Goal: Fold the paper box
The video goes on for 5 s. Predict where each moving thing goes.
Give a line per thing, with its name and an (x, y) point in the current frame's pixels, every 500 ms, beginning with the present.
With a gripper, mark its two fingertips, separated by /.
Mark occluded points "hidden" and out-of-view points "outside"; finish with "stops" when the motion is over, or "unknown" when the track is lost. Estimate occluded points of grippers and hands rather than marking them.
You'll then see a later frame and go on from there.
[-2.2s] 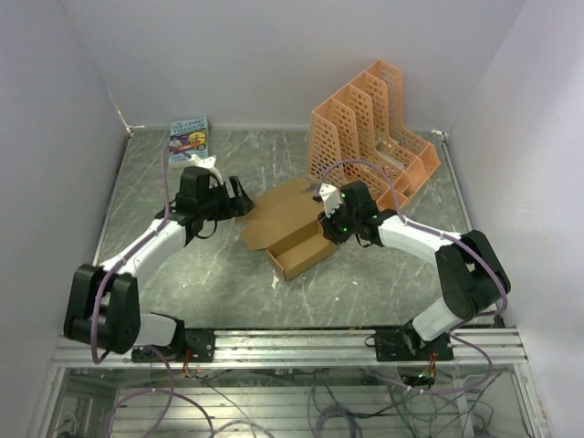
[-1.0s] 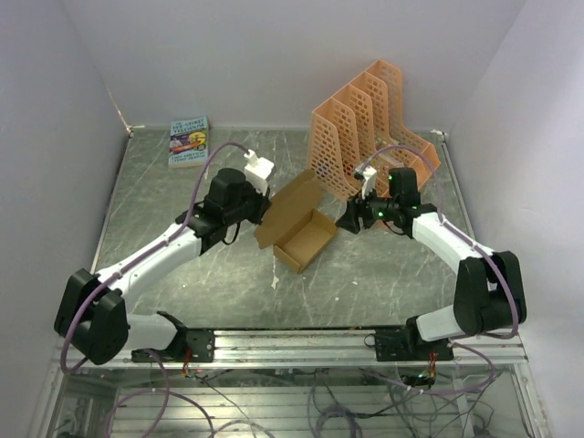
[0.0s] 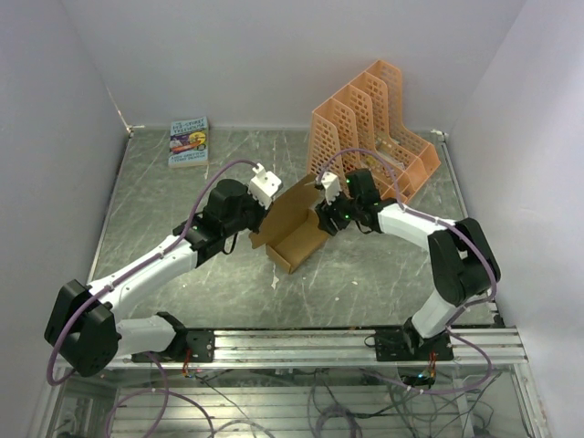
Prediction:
robot's right gripper: (319, 227)/(328, 215) (319, 227)/(321, 225) (318, 227)/(322, 222) (329, 208)/(342, 194) (336, 204)/(346, 184) (332, 216)/(340, 189) (330, 208)/(334, 196) (326, 205)/(327, 203) (313, 210)/(315, 208) (306, 225)/(313, 212) (301, 225)/(304, 217)

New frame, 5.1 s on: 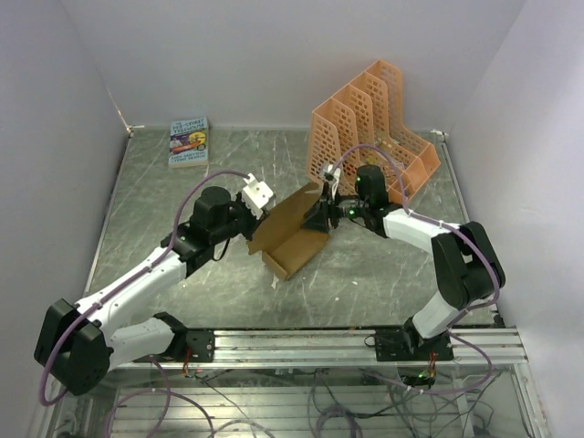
brown cardboard box: (289, 232) (289, 234) (291, 237) (293, 239) (294, 235) (305, 233) (312, 235) (308, 220) (304, 213) stops
robot's left gripper: (270, 214)/(270, 214) (271, 215)/(271, 215) (275, 217)/(275, 217) (277, 218)/(277, 218) (276, 215)/(276, 215) (220, 181)/(238, 194) (244, 206)/(261, 220) (237, 220)/(256, 228) (230, 202)/(251, 212) (252, 192)/(267, 204) (266, 198)/(267, 199)
robot's right gripper: (300, 226)/(303, 217) (333, 211)/(335, 195) (335, 220)/(342, 194) (325, 223)/(329, 209) (327, 216)/(328, 215) (345, 211)/(345, 210) (346, 208)/(346, 208) (344, 209)/(345, 208) (343, 211)/(343, 210) (341, 212)/(341, 211) (338, 213)/(339, 212)

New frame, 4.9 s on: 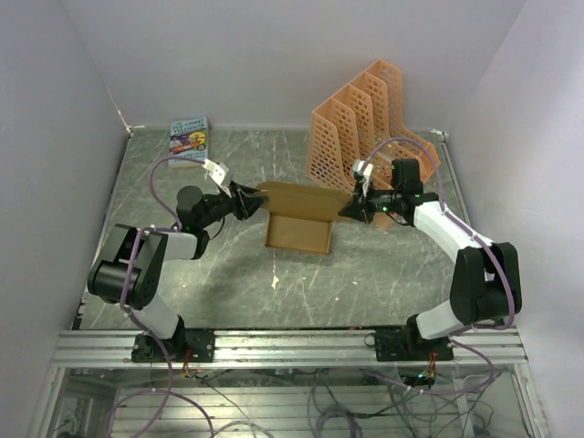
brown cardboard box: (301, 216) (298, 213) (298, 217) (299, 222) (299, 221) (303, 216) (295, 218) (295, 222) (296, 227) (296, 233) (295, 233)
robot's left gripper: (262, 193)/(267, 199) (268, 198)/(268, 198) (268, 206)/(268, 206) (269, 211)/(269, 211) (269, 209)/(269, 209) (269, 204)/(269, 204) (264, 207)/(264, 207) (265, 206)/(265, 206) (264, 204)/(264, 204) (272, 208)/(272, 208) (270, 207)/(270, 207)
robot's right gripper: (339, 213)/(339, 212) (335, 211)/(335, 211) (332, 213)/(332, 213) (324, 219)/(329, 213) (325, 228)/(328, 216) (354, 218)/(354, 197) (369, 220)/(377, 194) (363, 190)/(368, 170) (350, 222)/(349, 195) (339, 234)/(336, 211) (338, 252)/(333, 225)

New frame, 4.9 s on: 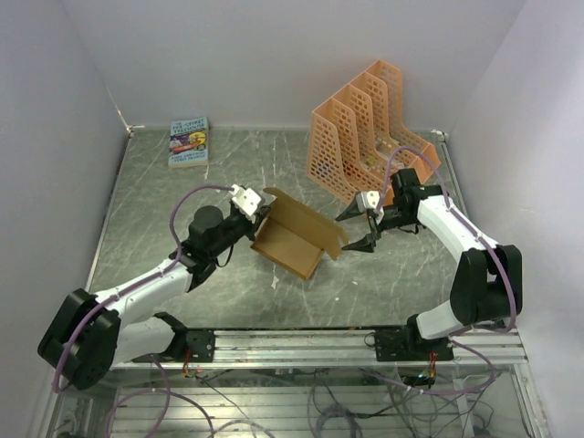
brown cardboard box: (295, 234) (295, 232) (295, 230) (294, 232) (292, 236) (290, 241) (288, 245) (286, 249) (285, 253) (286, 258) (287, 263)
robot's left gripper: (269, 208)/(269, 208) (270, 207)/(270, 207) (268, 205)/(268, 205) (269, 208)/(269, 208) (270, 215)/(270, 215) (266, 221)/(266, 221) (264, 228)/(264, 228) (261, 230)/(262, 231) (257, 235)/(258, 235) (258, 241)/(259, 241) (256, 247)/(260, 247)
robot's right gripper: (341, 248)/(335, 221) (330, 246)/(328, 224) (326, 247)/(324, 229) (323, 248)/(322, 232) (321, 250)/(320, 234) (319, 252)/(318, 237) (318, 255)/(317, 240) (315, 255)/(314, 240) (313, 256)/(312, 241) (313, 257)/(312, 242) (315, 264)/(313, 247)

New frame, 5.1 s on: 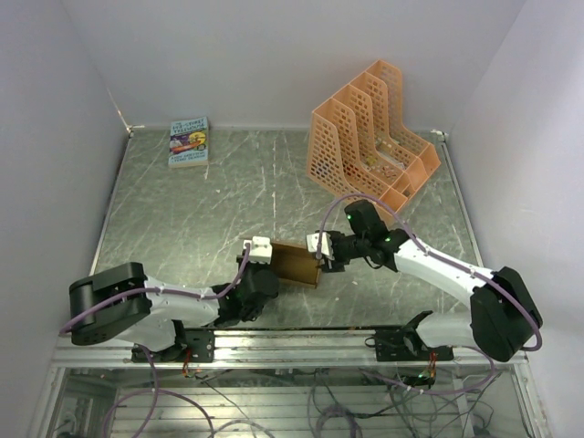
robot's left gripper: (256, 247)/(260, 248) (252, 251)/(263, 252) (244, 259)/(260, 261) (247, 220)/(271, 223) (280, 216)/(292, 218) (277, 250)/(286, 253) (276, 259)/(284, 261) (276, 269)/(283, 271) (277, 269)/(283, 271) (254, 250)/(269, 253) (245, 260)/(261, 259)
robot's right gripper: (316, 266)/(313, 248) (317, 272)/(313, 251) (318, 274)/(313, 252) (317, 274)/(313, 253) (317, 275)/(313, 253) (317, 277)/(312, 253) (322, 288)/(313, 255) (335, 289)/(321, 256) (311, 274)/(311, 270) (323, 253)/(324, 248) (323, 266)/(323, 264)

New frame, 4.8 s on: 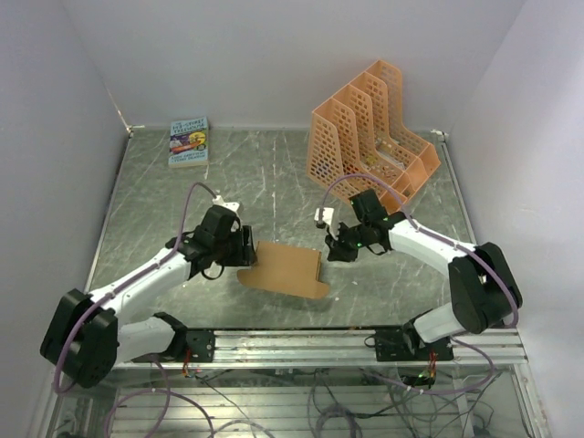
brown cardboard box: (284, 270) (286, 258) (286, 252) stops
robot's left gripper: (240, 258)/(257, 258) (250, 260)/(262, 259) (246, 253)/(259, 251) (240, 250)/(255, 247) (243, 250)/(258, 246) (244, 252)/(257, 248) (238, 244)/(253, 240) (235, 252)/(250, 246) (235, 254)/(248, 246) (242, 252)/(253, 242) (245, 254)/(257, 242)
robot's right gripper: (328, 259)/(328, 257) (313, 250)/(314, 248) (328, 218)/(333, 204) (333, 261)/(327, 232) (332, 273)/(326, 246) (324, 271)/(320, 255) (316, 239)/(322, 215) (307, 232)/(316, 227) (311, 231)/(317, 230) stops

